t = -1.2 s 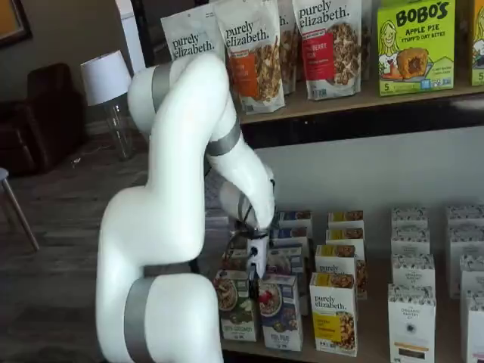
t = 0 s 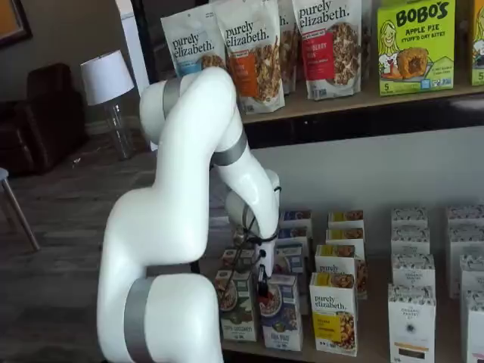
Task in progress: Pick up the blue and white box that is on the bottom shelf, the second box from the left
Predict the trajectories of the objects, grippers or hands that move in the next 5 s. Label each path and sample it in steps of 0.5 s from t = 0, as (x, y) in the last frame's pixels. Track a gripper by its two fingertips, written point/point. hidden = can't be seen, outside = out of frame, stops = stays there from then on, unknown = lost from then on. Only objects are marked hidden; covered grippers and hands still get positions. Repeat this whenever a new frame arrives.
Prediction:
gripper: (263, 294)/(269, 269) (268, 292)/(273, 267) (272, 291)/(276, 266) (273, 295)/(277, 272) (272, 299)/(276, 276) (272, 300)/(276, 279) (274, 299)/(278, 281) (274, 299)/(278, 281) (274, 299)/(278, 282) (274, 298)/(277, 286) (274, 299)/(277, 287)

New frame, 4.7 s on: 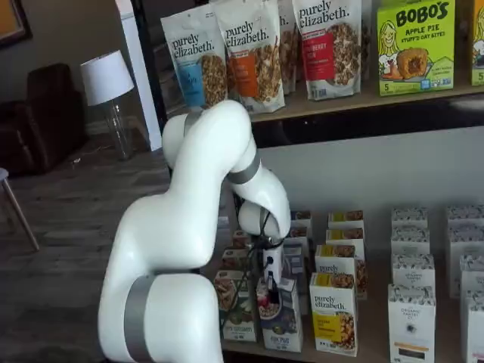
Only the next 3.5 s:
blue and white box: (281, 315) (278, 316) (275, 318) (268, 318) (261, 317) (254, 315) (249, 311) (245, 309)
gripper: (275, 298)/(277, 286) (273, 300)/(275, 288) (269, 302)/(272, 289) (262, 301)/(265, 289) (254, 300)/(258, 287) (247, 297)/(251, 285) (241, 294)/(246, 281) (234, 285)/(238, 272)

